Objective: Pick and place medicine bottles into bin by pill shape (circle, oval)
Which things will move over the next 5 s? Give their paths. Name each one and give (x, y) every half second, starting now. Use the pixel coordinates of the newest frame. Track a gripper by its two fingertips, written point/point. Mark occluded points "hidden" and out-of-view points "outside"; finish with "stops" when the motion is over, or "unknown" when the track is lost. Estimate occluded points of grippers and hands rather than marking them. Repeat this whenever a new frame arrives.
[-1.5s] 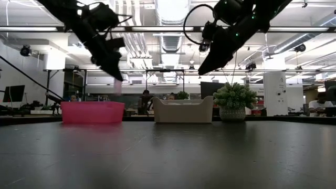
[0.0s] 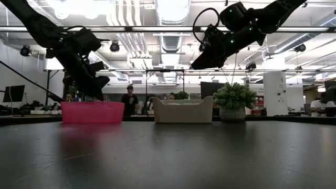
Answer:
left gripper: (104, 102)/(101, 101) (106, 106)/(102, 105) (108, 105)/(102, 105) (111, 102)/(100, 103) (111, 93)/(100, 94) (107, 77)/(94, 81) (96, 50)/(78, 62) (85, 23)/(61, 44) (86, 27)/(66, 49) (87, 30)/(70, 53) (88, 32)/(72, 56)
right gripper: (191, 65)/(194, 69) (191, 66)/(194, 70) (191, 66)/(194, 70) (190, 64)/(193, 68) (190, 63)/(193, 67) (198, 59)/(204, 64) (219, 51)/(232, 60) (239, 44)/(259, 57) (253, 34)/(264, 55) (267, 24)/(269, 53) (275, 18)/(272, 52)

